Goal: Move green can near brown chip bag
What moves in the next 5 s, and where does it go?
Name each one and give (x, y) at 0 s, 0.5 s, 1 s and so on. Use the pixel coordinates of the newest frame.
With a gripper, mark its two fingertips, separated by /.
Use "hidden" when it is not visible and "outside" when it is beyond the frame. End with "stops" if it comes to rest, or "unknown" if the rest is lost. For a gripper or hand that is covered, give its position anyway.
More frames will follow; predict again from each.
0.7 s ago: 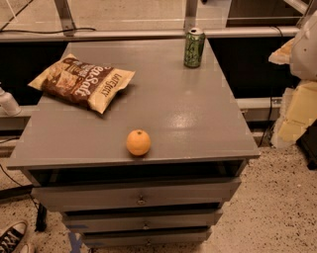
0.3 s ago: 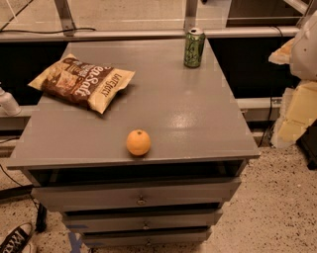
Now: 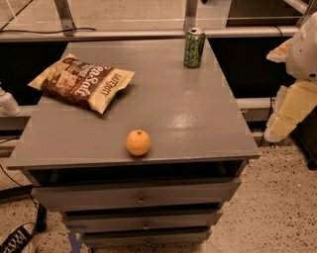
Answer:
green can: (194, 48) (194, 48) (194, 48) (194, 48) (194, 48) (194, 48) (194, 48) (194, 48) (194, 48) (190, 47) (182, 46)
robot gripper: (270, 138)/(268, 57) (252, 118)/(263, 47) (239, 96)/(263, 38) (229, 74)/(261, 33) (217, 64)/(249, 35) (204, 60)/(235, 38) (191, 59)/(220, 39) (182, 56)/(207, 38) (181, 52)/(196, 39) (180, 50)/(187, 40) (171, 49)/(179, 40)

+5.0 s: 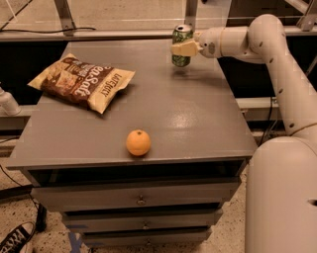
green can: (182, 46) (169, 49) (156, 51) (144, 60) (135, 66) (130, 71) (129, 74) (129, 74) (131, 76) stops
brown chip bag: (82, 83) (82, 83) (82, 83) (79, 83) (77, 83) (75, 83) stops
robot gripper: (171, 49)/(179, 40) (158, 52)/(166, 42) (145, 55)/(153, 44) (132, 64)/(141, 53) (123, 70)/(132, 58) (118, 74)/(127, 62) (117, 77)/(127, 65) (116, 79)/(128, 64) (114, 85)/(132, 60) (125, 87)/(142, 56) (153, 82)/(168, 48)

